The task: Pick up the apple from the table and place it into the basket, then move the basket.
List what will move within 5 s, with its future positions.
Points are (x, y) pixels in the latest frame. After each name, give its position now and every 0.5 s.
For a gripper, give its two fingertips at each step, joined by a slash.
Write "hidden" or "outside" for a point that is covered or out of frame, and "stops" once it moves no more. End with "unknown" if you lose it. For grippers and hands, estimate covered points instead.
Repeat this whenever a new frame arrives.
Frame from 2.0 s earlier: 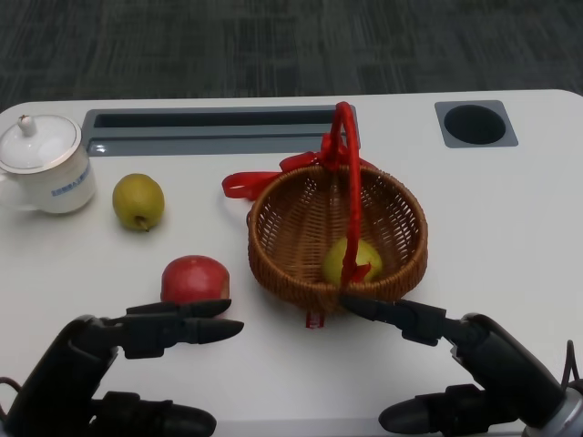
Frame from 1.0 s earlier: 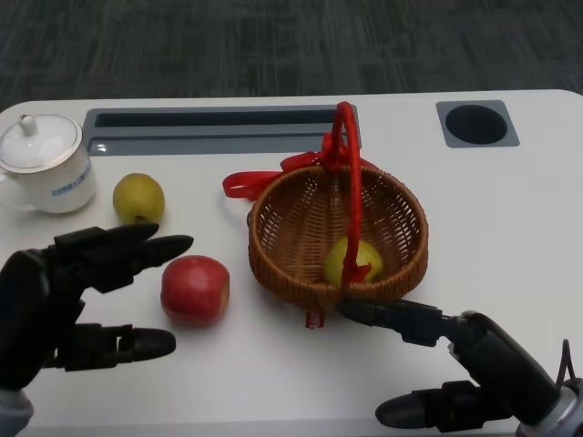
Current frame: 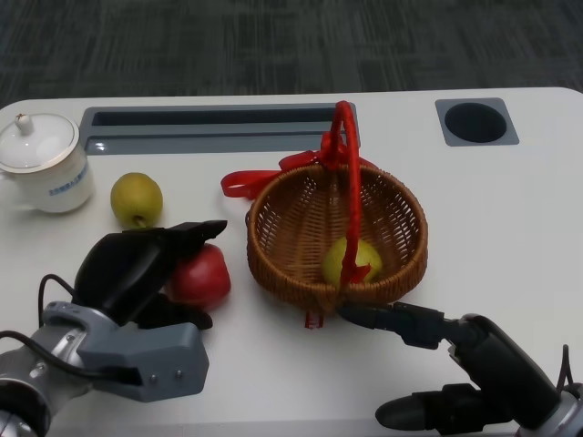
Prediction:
red apple: (197, 278) (210, 264) (206, 259) (205, 264) (201, 208) (247, 192) (284, 197) (291, 218) (304, 231) (313, 225) (313, 225)
left gripper: (210, 322)/(226, 223) (212, 304)/(239, 214) (211, 300)/(232, 212) (209, 310)/(232, 218) (208, 257)/(227, 155) (251, 244)/(279, 137) (285, 250)/(320, 143) (287, 255)/(321, 154) (292, 252)/(325, 151) (277, 251)/(305, 142) (247, 260)/(266, 149)
right gripper: (376, 416)/(337, 310) (378, 422)/(339, 315) (380, 425)/(342, 320) (381, 423)/(343, 321) (380, 420)/(342, 319) (378, 418)/(340, 319) (379, 415)/(342, 317) (384, 410)/(350, 313) (386, 408)/(353, 311) (396, 404)/(363, 306) (416, 382)/(380, 288)

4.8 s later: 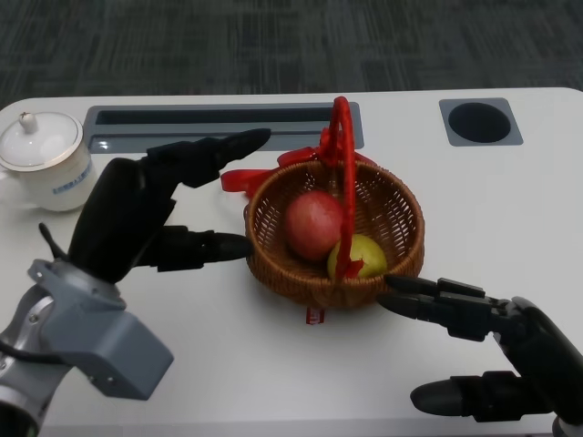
red apple: (313, 225) (313, 225) (313, 225) (311, 226) (302, 231) (292, 236) (291, 237) (292, 237) (291, 232) (296, 222) (306, 217)
wicker basket with red handle: (334, 230) (334, 230) (333, 230) (331, 231) (323, 233) (315, 235) (313, 236) (315, 236) (315, 234) (320, 224) (332, 218)
yellow-green pear: (356, 260) (356, 260) (356, 260) (355, 260) (348, 261) (342, 261) (341, 261) (341, 261) (339, 259) (343, 248) (350, 246)
left gripper: (251, 247)/(270, 133) (240, 280)/(260, 174) (229, 314)/(250, 215) (222, 341)/(244, 250) (230, 346)/(252, 258) (237, 350)/(261, 265) (231, 343)/(251, 262) (237, 349)/(260, 265) (229, 351)/(252, 266) (210, 345)/(229, 258) (188, 336)/(202, 248)
right gripper: (412, 397)/(378, 299) (421, 360)/(382, 272) (431, 322)/(386, 246) (436, 290)/(387, 224) (423, 281)/(372, 220) (411, 272)/(357, 216) (412, 261)/(352, 205) (401, 306)/(337, 256) (383, 313)/(319, 264) (383, 294)/(322, 242) (388, 292)/(328, 243)

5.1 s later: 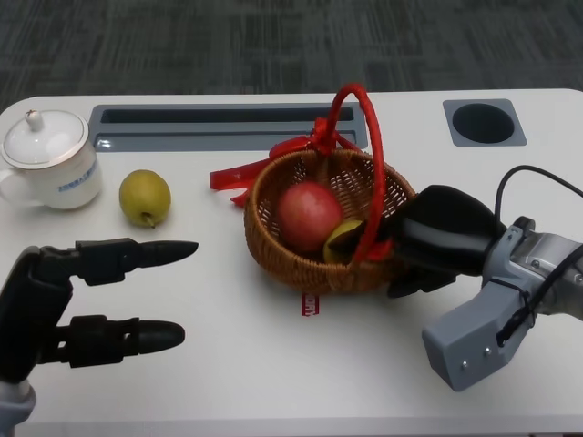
red apple: (309, 217) (366, 189) (424, 160) (468, 148) (468, 147) (462, 147) stops
wicker basket with red handle: (334, 217) (387, 189) (440, 160) (480, 151) stops
yellow-green pear: (352, 246) (406, 215) (460, 185) (495, 178) (493, 181) (489, 182) stops
left gripper: (183, 334)/(197, 246) (180, 357)/(194, 267) (177, 380)/(192, 287) (164, 422)/(184, 328) (167, 430)/(190, 338) (179, 413)/(201, 320) (183, 401)/(204, 310) (185, 389)/(205, 299) (187, 371)/(207, 282) (191, 364)/(210, 276) (195, 366)/(215, 278)
right gripper: (389, 292)/(329, 245) (427, 261)/(385, 207) (466, 230)/(441, 169) (481, 220)/(472, 152) (470, 224)/(479, 148) (509, 210)/(497, 123) (541, 202)/(525, 105) (553, 211)/(547, 102) (524, 289)/(521, 162) (451, 355)/(438, 219) (387, 360)/(361, 242)

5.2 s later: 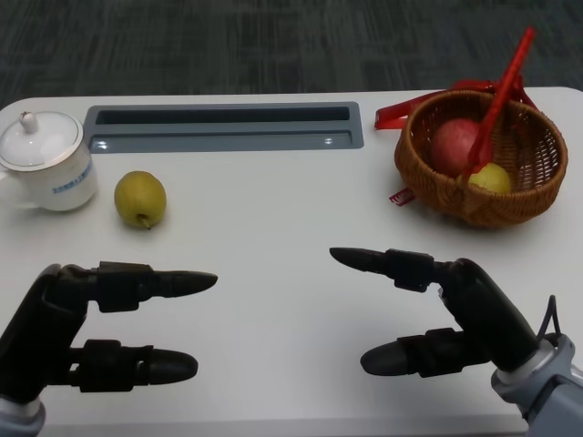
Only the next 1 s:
right gripper: (362, 362)/(331, 251) (357, 351)/(322, 264) (352, 343)/(319, 270)

